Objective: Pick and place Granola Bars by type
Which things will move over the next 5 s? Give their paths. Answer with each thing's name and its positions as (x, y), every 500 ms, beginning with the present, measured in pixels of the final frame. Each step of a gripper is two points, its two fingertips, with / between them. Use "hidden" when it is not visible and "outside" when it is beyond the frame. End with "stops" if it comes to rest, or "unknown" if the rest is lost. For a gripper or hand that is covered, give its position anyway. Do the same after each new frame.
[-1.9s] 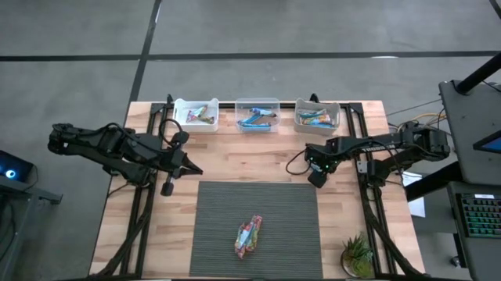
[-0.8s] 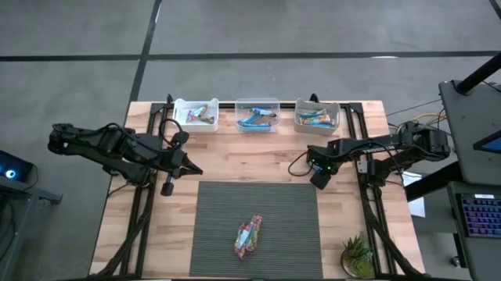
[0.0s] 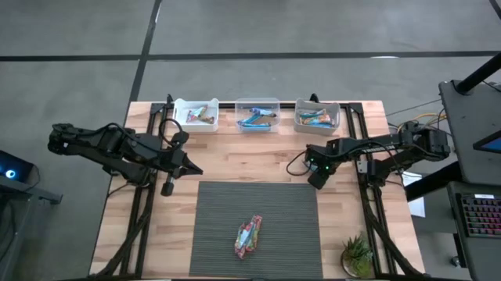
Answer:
light blue and silver granola bar: (315, 165) (303, 148) (300, 123) (309, 106) (321, 104) (319, 106) (317, 108) (315, 111) (314, 112) (315, 113) hidden
robot's right gripper: (319, 176)/(321, 174) (304, 162)/(305, 160) (299, 134)/(301, 132) (315, 119)/(317, 117) (332, 113)/(333, 111) (330, 115)/(331, 113) (322, 115)/(323, 113) (321, 119)/(322, 116) (320, 120)/(322, 116) (321, 119)/(323, 116) (313, 118)/(313, 118)

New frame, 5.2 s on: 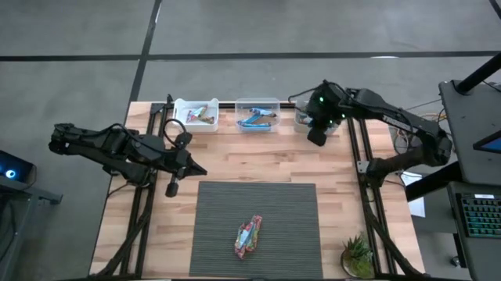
robot's left gripper: (207, 173)/(207, 173) (213, 176)/(213, 176) (213, 179)/(213, 179) (215, 181)/(215, 183) (223, 186)/(221, 194) (228, 202)/(225, 211) (233, 221)/(230, 230) (243, 227)/(238, 235) (250, 220)/(244, 226) (250, 216)/(246, 224) (245, 222)/(247, 229)
robot's right gripper: (308, 126)/(308, 126) (291, 153)/(291, 153) (279, 175)/(279, 175) (279, 177)/(279, 177) (279, 177)/(279, 177) (282, 178)/(282, 178) (285, 177)/(285, 177) (285, 178)/(285, 178) (285, 178)/(285, 178) (285, 178)/(285, 178) (292, 177)/(292, 177)

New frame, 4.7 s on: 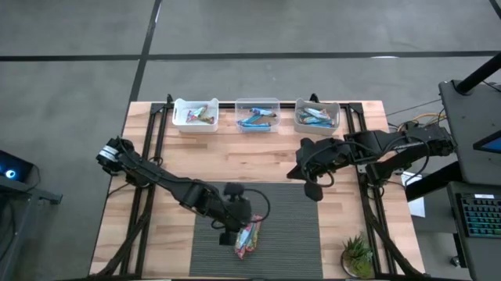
robot's left gripper: (248, 217)/(247, 226) (243, 225)/(247, 231) (243, 228)/(249, 232) (242, 232)/(248, 236) (245, 226)/(250, 230) (247, 225)/(252, 230) (249, 228)/(254, 233) (245, 227)/(251, 232) (245, 224)/(251, 229) (246, 221)/(251, 226) (251, 221)/(257, 226)

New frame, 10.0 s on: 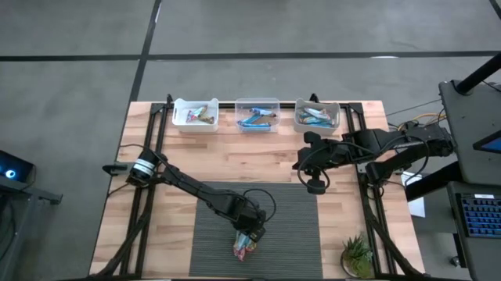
blue and pink granola bar: (243, 237) (243, 234) (242, 223) (238, 204) (236, 192) (234, 187) (233, 180) (227, 158) (222, 146) (216, 131) (206, 116)
robot's left gripper: (248, 229)/(250, 231) (248, 226)/(250, 228) (248, 215)/(250, 217) (245, 192)/(247, 194) (242, 179)/(244, 181) (241, 176)/(243, 178) (240, 169)/(242, 170) (232, 148)/(234, 150) (227, 136)/(229, 137) (219, 124)/(221, 126) (209, 109)/(210, 110)

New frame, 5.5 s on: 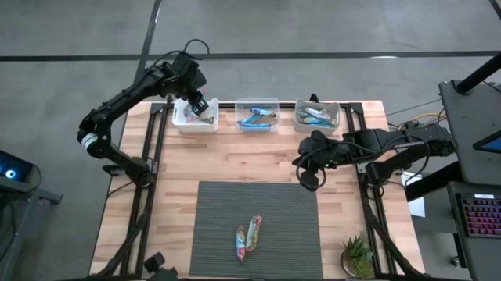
blue and pink granola bar: (195, 105) (196, 105) (199, 111) stops
robot's left gripper: (199, 95)/(201, 98) (203, 99)/(204, 101) (205, 105)/(205, 107) (207, 108)/(206, 110) (207, 108)/(207, 110) (208, 109)/(208, 111) (206, 105)/(206, 112) (201, 106)/(201, 109) (203, 104)/(203, 104) (208, 103)/(208, 103) (218, 117)/(218, 117)

